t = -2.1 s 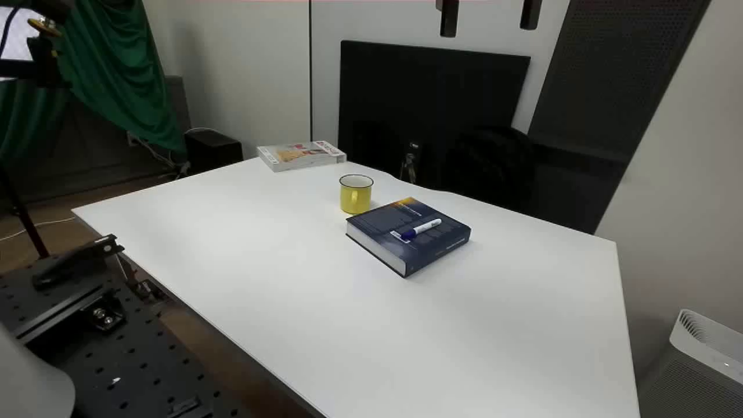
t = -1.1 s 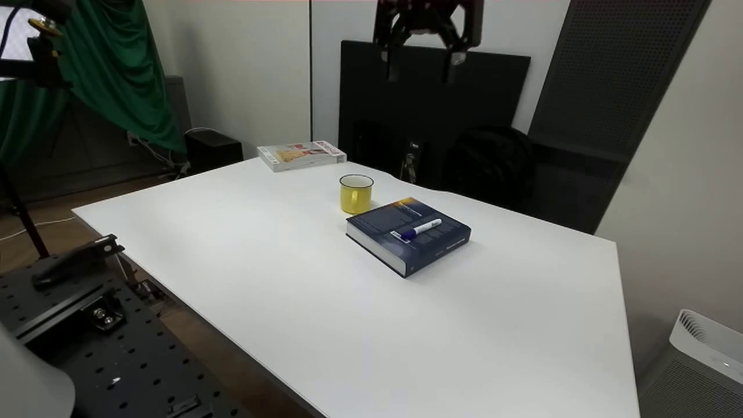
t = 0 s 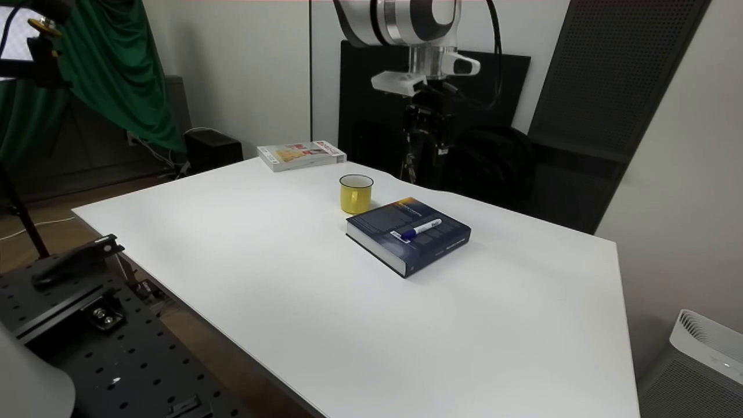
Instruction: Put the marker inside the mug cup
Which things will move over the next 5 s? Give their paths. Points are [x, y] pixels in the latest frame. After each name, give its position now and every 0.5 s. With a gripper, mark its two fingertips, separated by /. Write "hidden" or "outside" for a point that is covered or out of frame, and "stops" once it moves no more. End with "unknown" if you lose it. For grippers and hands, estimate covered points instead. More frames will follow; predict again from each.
gripper: [439, 164]/[416, 153] [442, 168]/[420, 158] [440, 176]/[415, 166] [444, 193]/[420, 181] [452, 212]/[429, 199] [446, 224]/[424, 209] [444, 228]/[426, 216] [450, 223]/[444, 219] [466, 225]/[461, 222] [441, 222]/[428, 213] [435, 227]/[416, 214]

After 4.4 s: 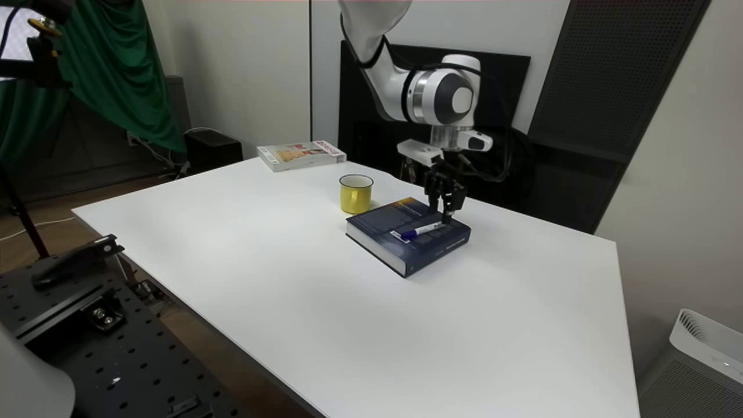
white marker with blue cap: [423, 230] [423, 230] [422, 229] [420, 223] [417, 218] [409, 207] [389, 186] [369, 166] [370, 161] [365, 163] [361, 168]
gripper: [447, 222]/[434, 214] [434, 226]/[416, 213] [440, 229]/[422, 216] [441, 228]/[431, 221] [441, 230]/[438, 227] [430, 198]/[427, 195] [404, 159]/[400, 157] [384, 151]/[380, 149] [386, 150]/[382, 148] [379, 148]/[375, 146] [372, 153]/[368, 151]

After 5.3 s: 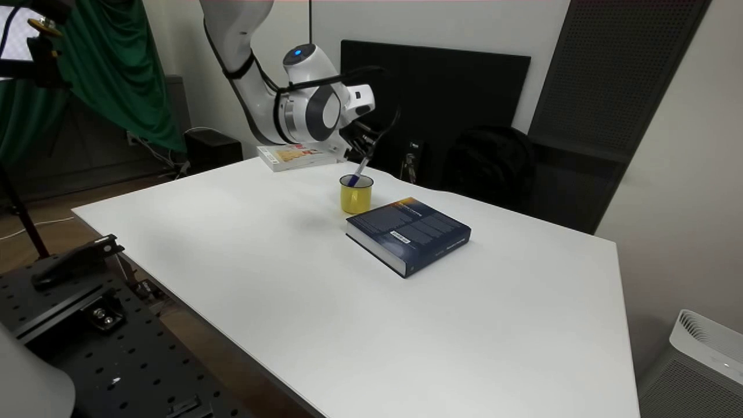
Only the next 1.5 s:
white marker with blue cap: [359, 171] [359, 176] [359, 182] [359, 187]
gripper: [372, 156]/[367, 154] [373, 164]/[369, 162] [381, 172]/[369, 168] [388, 172]/[365, 164]

